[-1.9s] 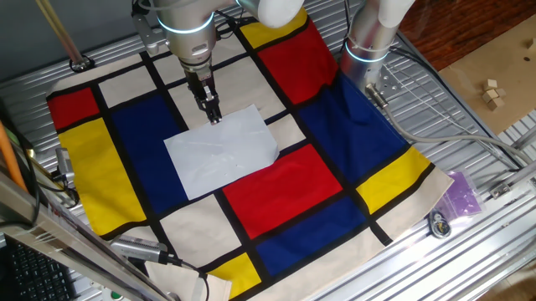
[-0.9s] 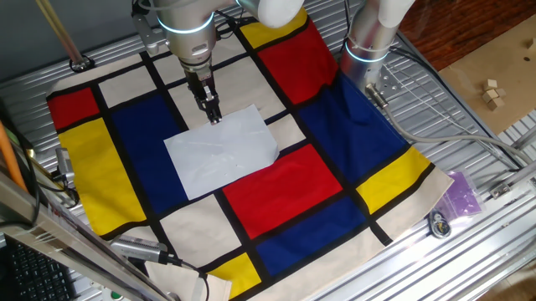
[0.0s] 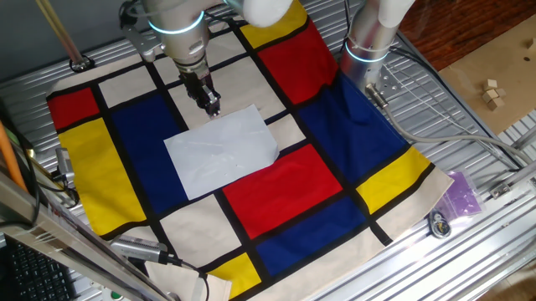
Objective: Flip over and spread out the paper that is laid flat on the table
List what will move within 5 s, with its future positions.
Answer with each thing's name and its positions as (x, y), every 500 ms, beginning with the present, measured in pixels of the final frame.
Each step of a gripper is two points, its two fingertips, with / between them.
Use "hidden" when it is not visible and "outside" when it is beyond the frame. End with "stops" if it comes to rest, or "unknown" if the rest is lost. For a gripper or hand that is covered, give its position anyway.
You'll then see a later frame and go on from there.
gripper: (214, 117)/(201, 104) (208, 111)/(208, 111) (218, 116)/(218, 116) (250, 123)/(250, 123) (260, 127)/(260, 127) (261, 125)/(261, 125) (261, 124)/(261, 124) (260, 124)/(260, 124) (270, 130)/(270, 130) (286, 144)/(281, 141) (286, 149)/(280, 147)

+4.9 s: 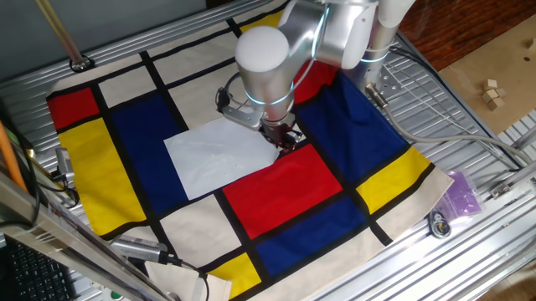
white sheet of paper: (221, 150) (221, 150) (221, 150) (221, 150) (222, 150) (225, 150) (238, 146) (251, 138) stops
gripper: (286, 149)/(280, 146) (285, 153)/(279, 150) (283, 155)/(277, 153) (282, 157)/(276, 154) (278, 153)/(278, 153) (277, 146)/(277, 146) (286, 140)/(286, 140) (296, 128)/(296, 128) (296, 113)/(296, 113) (285, 106)/(285, 106) (271, 104)/(271, 104)

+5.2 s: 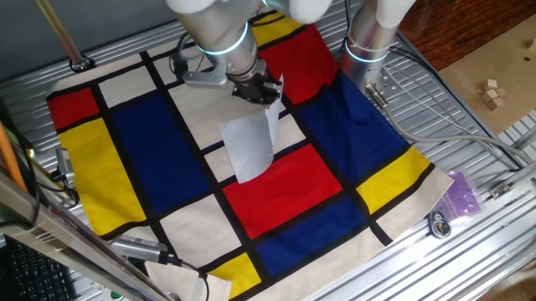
white sheet of paper: (254, 138) (253, 138) (253, 137) (252, 137) (249, 137) (250, 131) (265, 120) (298, 110) (294, 107) (292, 111) (292, 113)
gripper: (266, 105)/(266, 105) (269, 103)/(269, 103) (268, 104)/(268, 104) (267, 104)/(267, 104) (268, 104)/(268, 104) (272, 99)/(272, 99) (291, 90)/(291, 90) (296, 81)/(296, 81) (271, 83)/(271, 83) (262, 88)/(262, 88) (260, 89)/(260, 89)

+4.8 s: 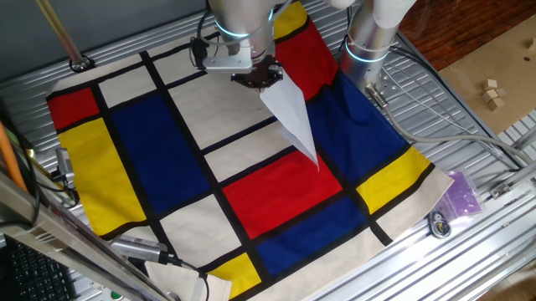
white sheet of paper: (292, 113) (292, 113) (292, 113) (291, 112) (290, 111) (288, 110) (267, 111) (241, 117) (238, 120) (232, 124) (226, 127)
gripper: (260, 89)/(260, 89) (260, 90)/(260, 90) (260, 89)/(260, 89) (259, 90)/(259, 90) (259, 90)/(259, 90) (258, 90)/(258, 90) (222, 87)/(222, 87) (203, 86)/(203, 86) (199, 90)/(199, 90) (201, 91)/(198, 91) (207, 88)/(196, 87)

